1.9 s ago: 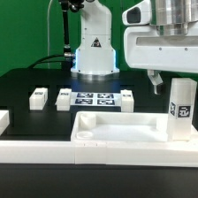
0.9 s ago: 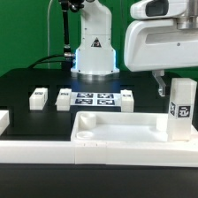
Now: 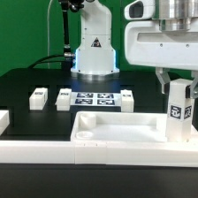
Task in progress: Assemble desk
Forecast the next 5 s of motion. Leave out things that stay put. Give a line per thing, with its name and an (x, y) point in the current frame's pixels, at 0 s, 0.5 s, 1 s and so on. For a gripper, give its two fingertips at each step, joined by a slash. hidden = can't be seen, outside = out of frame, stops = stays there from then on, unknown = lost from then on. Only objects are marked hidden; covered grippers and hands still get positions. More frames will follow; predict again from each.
white square tabletop: (133, 131) (133, 130) (132, 131) (132, 130) (131, 130) (130, 130) (129, 130) (130, 128) (131, 128) (130, 125) (124, 124)
white tagged table leg: (180, 111) (181, 111) (181, 111) (180, 111) (178, 111) (176, 111) (175, 111) (177, 110) (179, 110) (180, 111) (174, 111)
gripper: (173, 94)/(189, 96) (175, 92)/(183, 97) (169, 91)/outside (167, 93)/outside (158, 98)/(194, 92) (167, 96)/(184, 94) (168, 95)/(186, 96) (171, 93)/(186, 97) (180, 94)/(189, 99) (187, 95)/(190, 101) (192, 96)/(191, 101)

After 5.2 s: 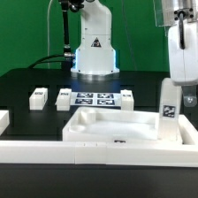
gripper: (192, 96)/(192, 101) outside outside outside (193, 65)/outside (181, 72)/outside (164, 88)/(196, 88) (144, 98)/(174, 96) (116, 103)/(142, 99) (117, 100)/(143, 97) (113, 100)/(139, 98)

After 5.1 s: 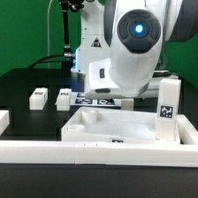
white tagged table leg: (127, 101) (127, 101) (126, 101) (126, 101) (122, 88) (115, 74) (100, 54) (90, 51) (76, 52) (50, 53) (74, 66)
gripper: (113, 101)/(138, 100) (112, 103)/(137, 102) (117, 103)/(134, 103) (120, 103)/(131, 103) (120, 94)/(132, 93) (106, 69)/(119, 68) (98, 52)/(112, 50) (82, 37)/(97, 35) (69, 30)/(87, 28) (45, 26)/(63, 28) (63, 41)/(81, 41)

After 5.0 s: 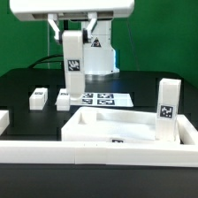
white square tabletop: (122, 128) (122, 128) (122, 128) (122, 128) (121, 128) (117, 129) stops
white tagged table leg: (168, 110) (168, 110) (168, 110) (168, 110) (167, 110) (163, 110) stops
white tagged table leg: (74, 66) (79, 74) (75, 85) (76, 95) (75, 99) (73, 99) stops
gripper: (63, 41)/(81, 41) (70, 50)/(87, 50) (67, 61)/(84, 62) (68, 71)/(85, 72) (68, 77)/(85, 78) (66, 76)/(83, 78) (58, 75)/(90, 79) (55, 75)/(93, 79) (58, 68)/(97, 69) (55, 79)/(92, 77) (56, 80)/(94, 78)

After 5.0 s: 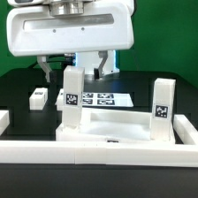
white square tabletop: (116, 129) (120, 129) (130, 129) (132, 130) stops
white tagged table leg: (163, 110) (167, 110) (178, 109) (180, 110) stops
white tagged table leg: (73, 99) (75, 100) (79, 101) (84, 103) (85, 103) (88, 103) (88, 103) (87, 104) stops
gripper: (56, 80)/(94, 78) (60, 82)/(89, 80) (70, 83)/(84, 83) (83, 85)/(88, 85) (83, 85)/(85, 86) (72, 87)/(100, 88) (74, 89)/(112, 88) (79, 89)/(103, 88) (84, 89)/(97, 91) (91, 89)/(95, 93) (86, 88)/(108, 94)

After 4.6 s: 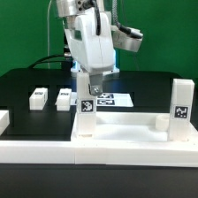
gripper: (91, 89)/(96, 93) (84, 88)/(109, 94) (71, 89)/(109, 89) (80, 89)/(104, 88) (80, 89)/(97, 90) (93, 89)/(99, 93) (97, 91)/(100, 95) (80, 87)/(107, 90) (71, 88)/(109, 88) (72, 90)/(104, 88) (79, 89)/(96, 90)

